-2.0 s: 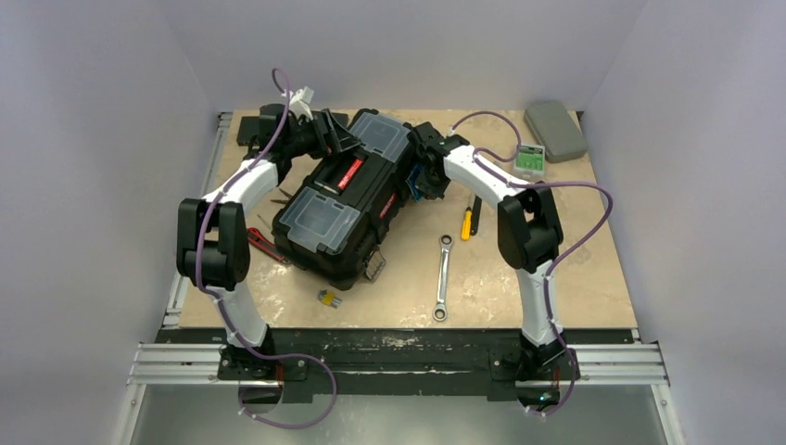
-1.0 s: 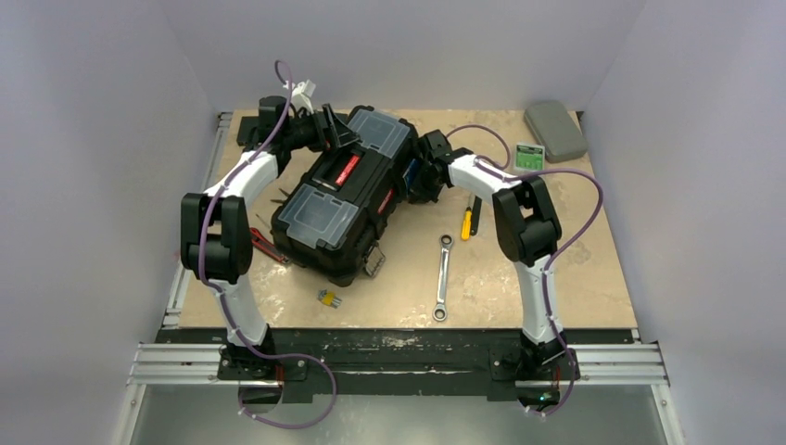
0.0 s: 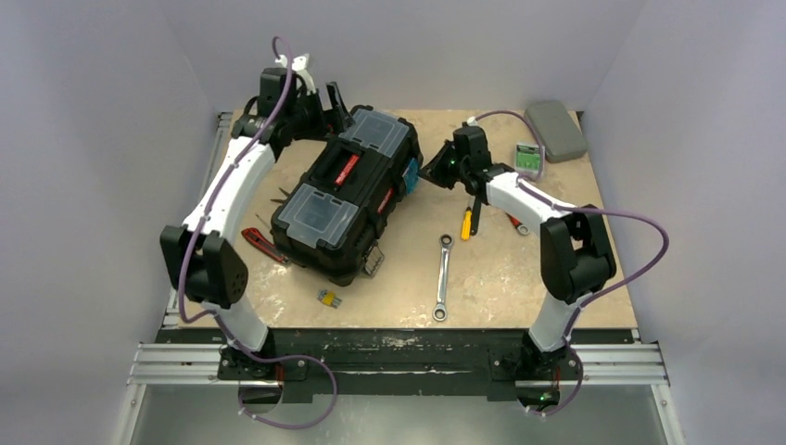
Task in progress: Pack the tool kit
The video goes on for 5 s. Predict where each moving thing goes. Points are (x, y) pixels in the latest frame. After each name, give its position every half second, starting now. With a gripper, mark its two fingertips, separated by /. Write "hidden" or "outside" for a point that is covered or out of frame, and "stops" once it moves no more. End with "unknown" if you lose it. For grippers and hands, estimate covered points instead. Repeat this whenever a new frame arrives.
robot's left gripper: (322, 128)/(353, 122) (276, 153)/(314, 143) (265, 226)/(302, 216) (289, 234)/(325, 228) (310, 239)/(343, 242) (343, 235)/(377, 256) (358, 234)/(389, 259) (360, 238)/(390, 264) (368, 235)/(398, 261) (369, 234)/(398, 259) (343, 243)/(375, 264)
robot's right gripper: (420, 173)/(421, 174) (414, 192)/(415, 193) (393, 198)/(395, 198) (397, 179)/(398, 180) (422, 177)/(423, 177) (420, 219)/(423, 219) (390, 233)/(391, 233) (377, 236)/(378, 236) (379, 239)/(379, 239) (390, 239)/(391, 239) (377, 229)/(378, 229)

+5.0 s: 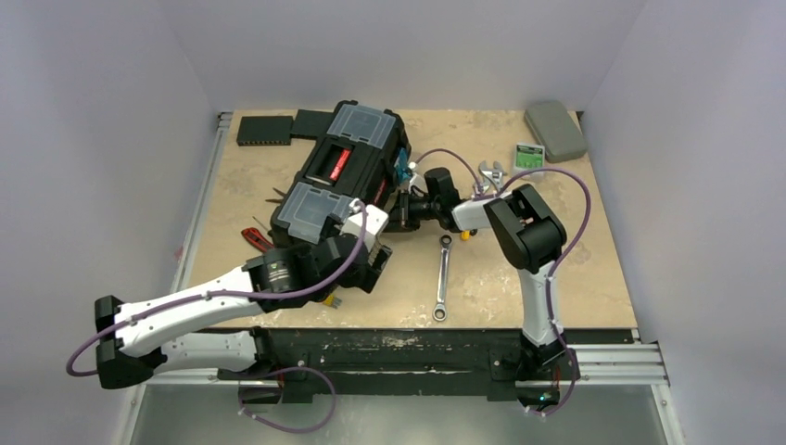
robot's left gripper: (345, 243)/(377, 263) (324, 274)/(357, 290) (330, 267)/(362, 282) (353, 254)/(379, 272) (371, 250)/(392, 268) (371, 244)/(388, 257) (374, 246)/(376, 247) (372, 245)/(374, 246) (370, 245)/(372, 246) (385, 241)/(387, 242) (387, 231)/(389, 232)
robot's right gripper: (378, 229)/(379, 230) (374, 237)/(376, 238) (383, 244)/(384, 244) (381, 243)/(382, 243) (378, 255)/(378, 255) (378, 255)/(378, 255) (378, 255)/(378, 255) (389, 243)/(390, 243) (406, 246)/(413, 247) (418, 238)/(426, 239) (412, 234)/(424, 236)

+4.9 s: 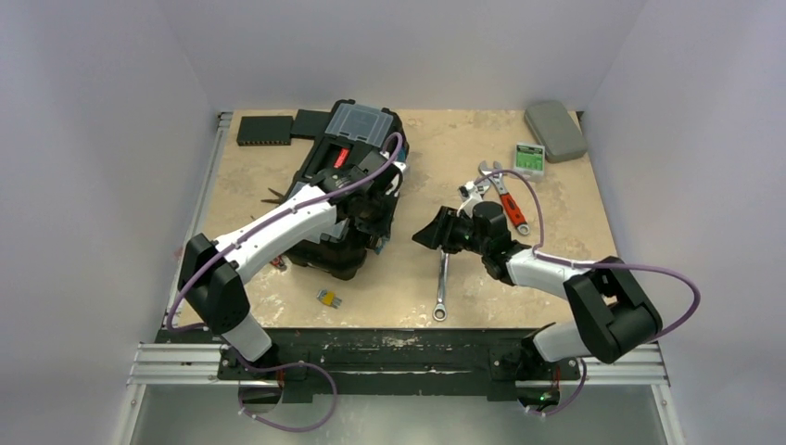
robot's left gripper: (387, 235)/(389, 235) (394, 221)/(396, 221) (392, 220)/(394, 220) (386, 218)/(390, 219) (368, 190)/(391, 198) (332, 177)/(359, 182) (327, 189)/(353, 193) (327, 190)/(352, 194) (329, 193)/(353, 195) (333, 195)/(356, 197) (314, 188)/(341, 186)
robot's right gripper: (414, 236)/(425, 238) (413, 234)/(426, 237) (401, 230)/(415, 238) (387, 222)/(399, 231) (383, 219)/(394, 228) (371, 215)/(383, 225) (375, 213)/(388, 225) (380, 220)/(390, 230) (381, 225)/(388, 234) (382, 233)/(391, 243) (387, 229)/(399, 239)

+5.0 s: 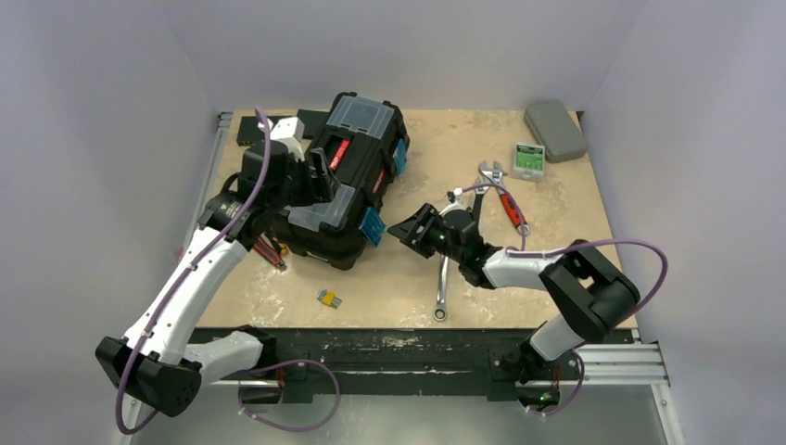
black toolbox: (340, 179) (340, 179) (340, 179) (341, 178) (341, 178) (340, 178) (339, 177) (339, 177) (346, 180) (356, 183) (361, 183)
robot's left gripper: (310, 186)/(338, 183) (264, 189)/(297, 172) (276, 188)/(304, 172) (285, 187)/(308, 173) (289, 180)/(310, 170) (291, 173)/(311, 163) (291, 171)/(310, 161) (292, 166)/(311, 155) (303, 178)/(326, 167) (319, 190)/(346, 181) (257, 194)/(292, 179)
robot's right gripper: (389, 228)/(401, 238) (407, 230)/(409, 231) (391, 239)/(393, 239) (386, 239)/(388, 240) (384, 240)/(386, 241) (381, 246)/(383, 246) (379, 247)/(380, 247) (370, 240)/(372, 240) (390, 220)/(392, 221) (434, 189)/(436, 190) (482, 188)/(505, 191)

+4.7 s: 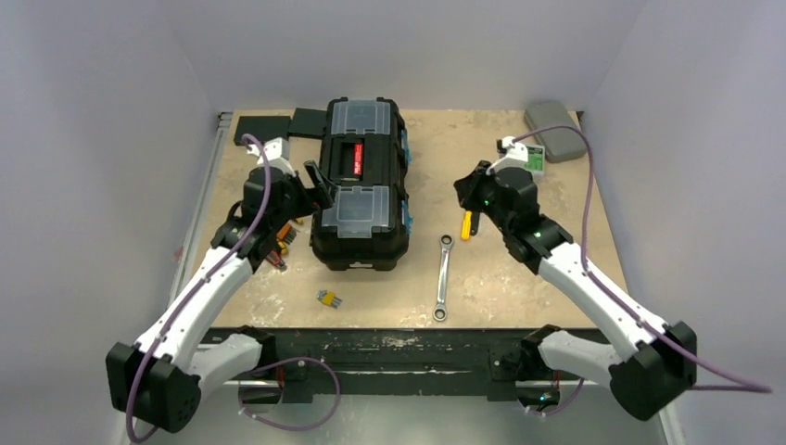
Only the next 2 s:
robot's left gripper: (303, 195)/(335, 187) (243, 216)/(280, 204) (246, 214)/(278, 206) (254, 208)/(290, 206) (261, 205)/(297, 206)
robot's right gripper: (456, 182)/(459, 182) (490, 219)/(518, 220) (508, 214)/(530, 216) (499, 202)/(534, 204) (496, 202)/(532, 203)

